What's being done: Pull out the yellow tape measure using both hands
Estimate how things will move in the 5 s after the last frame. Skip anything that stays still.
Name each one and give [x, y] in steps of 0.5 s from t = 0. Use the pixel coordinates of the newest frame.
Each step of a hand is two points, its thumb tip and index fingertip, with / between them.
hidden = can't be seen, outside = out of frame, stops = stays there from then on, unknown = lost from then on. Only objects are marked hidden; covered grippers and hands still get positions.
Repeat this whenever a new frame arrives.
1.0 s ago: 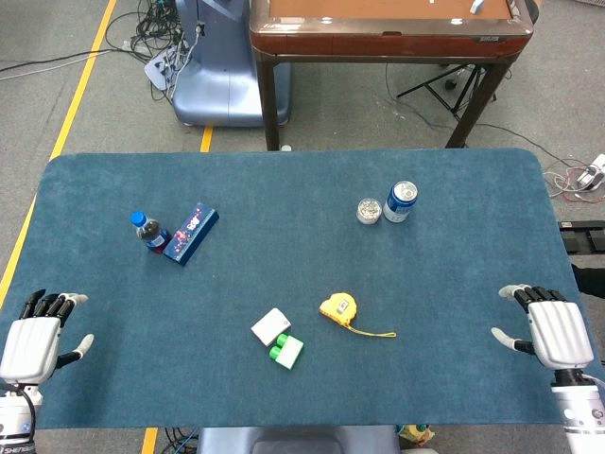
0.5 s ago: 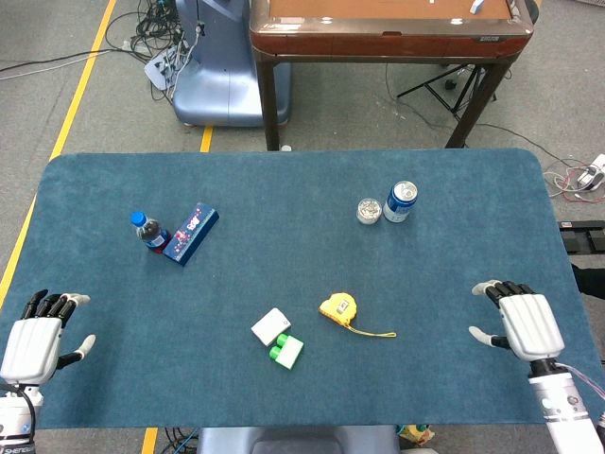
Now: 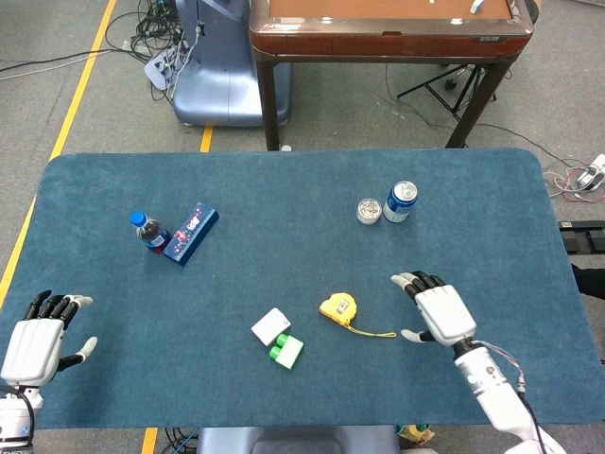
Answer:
yellow tape measure: [338, 308] [338, 308] [338, 308] [340, 307] [344, 304] [345, 304] [344, 305] [320, 286] [288, 271] [268, 271] [257, 270]
left robot hand: [95, 339]/[92, 301] [101, 340]/[98, 303] [101, 343]/[98, 304] [103, 343]/[100, 305] [106, 343]/[103, 305] [109, 342]/[106, 304] [111, 340]/[108, 303] [140, 307]/[141, 270] [195, 282]/[188, 235] [216, 280]/[206, 226] [230, 283]/[221, 229]
right robot hand: [402, 332]/[392, 278] [354, 329]/[341, 275] [336, 326]/[321, 275] [335, 322]/[321, 273] [343, 321]/[328, 276] [345, 319]/[333, 281] [344, 319]/[335, 288] [320, 301]/[311, 268] [288, 288]/[281, 253] [267, 288]/[260, 253] [256, 287]/[251, 252]

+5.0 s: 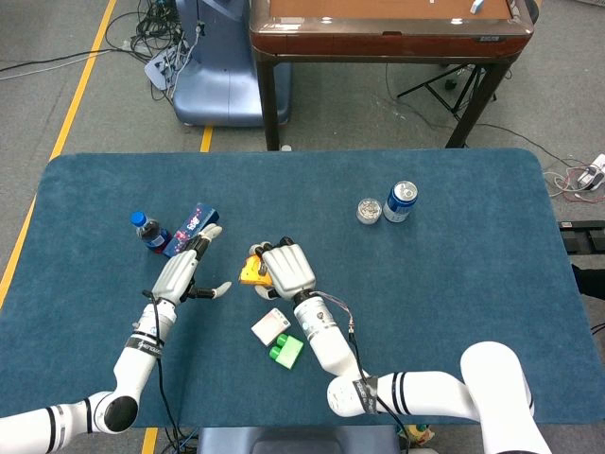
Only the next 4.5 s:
yellow tape measure: [257, 270] [254, 268] [251, 270] [252, 270] [252, 274] [254, 275] [256, 274] [267, 273] [290, 274] [337, 279]
left robot hand: [230, 283]/[221, 229] [237, 283]/[228, 229] [237, 280]/[228, 228] [235, 280]/[225, 228] [229, 276]/[216, 226] [217, 272]/[206, 231] [212, 269]/[208, 252] [206, 268]/[204, 264] [194, 268]/[191, 265] [183, 274]/[181, 270]
right robot hand: [256, 287]/[251, 252] [252, 283]/[249, 249] [250, 285]/[246, 251] [250, 285]/[247, 251] [251, 288]/[247, 254] [253, 290]/[249, 256] [255, 288]/[252, 254] [266, 287]/[262, 254] [288, 288]/[283, 255] [333, 294]/[329, 259]

